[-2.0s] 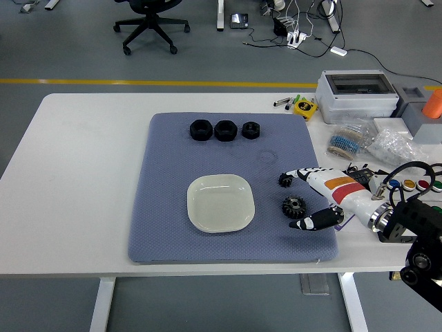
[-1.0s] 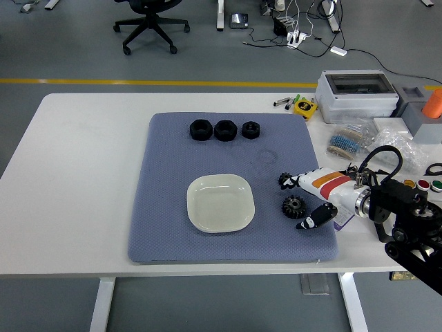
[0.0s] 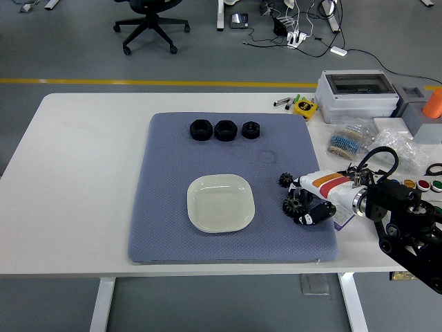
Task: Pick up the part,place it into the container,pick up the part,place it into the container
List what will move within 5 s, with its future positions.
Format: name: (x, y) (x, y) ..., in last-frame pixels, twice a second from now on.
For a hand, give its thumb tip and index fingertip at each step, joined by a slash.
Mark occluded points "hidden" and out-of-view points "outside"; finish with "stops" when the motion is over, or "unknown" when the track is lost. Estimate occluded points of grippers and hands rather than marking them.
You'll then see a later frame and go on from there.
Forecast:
large black gear: (295, 206) (290, 202) (269, 192) (218, 190) (219, 200) (224, 215) stops
white five-fingered robot hand: (294, 221)/(290, 196) (288, 216)/(286, 192) (269, 207)/(264, 182) (218, 204)/(213, 178) (225, 208)/(214, 185) (221, 212)/(215, 183) (264, 169)/(262, 141) (276, 184)/(275, 158) (285, 187)/(285, 163) (285, 191)/(287, 174) (285, 188)/(290, 174)

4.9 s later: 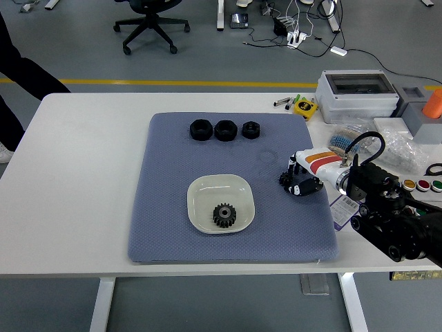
white five-fingered robot hand: (285, 188)/(289, 174) (286, 189)/(291, 174) (286, 188)/(293, 174) (288, 185)/(297, 171) (290, 183)/(298, 172) (291, 189)/(296, 171) (287, 189)/(291, 163) (284, 187)/(290, 169) (283, 182)/(292, 170) (283, 180)/(294, 171) (284, 177)/(297, 169)

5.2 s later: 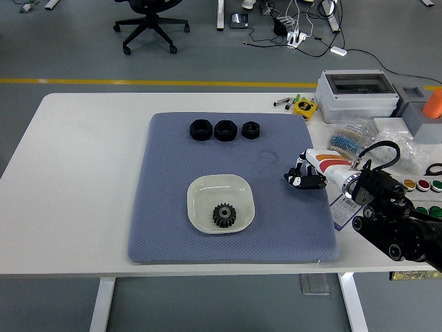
small black gear: (294, 174) (290, 170) (266, 165) (221, 191) (221, 205) (230, 216) stops
white five-fingered robot hand: (285, 176)/(298, 167) (280, 174)/(293, 165) (256, 169)/(267, 158) (212, 198)/(221, 184) (210, 210)/(219, 193) (217, 212)/(228, 193) (224, 182)/(240, 166) (272, 128)/(287, 118) (331, 112)/(332, 103) (375, 121)/(360, 111) (378, 139)/(367, 123)

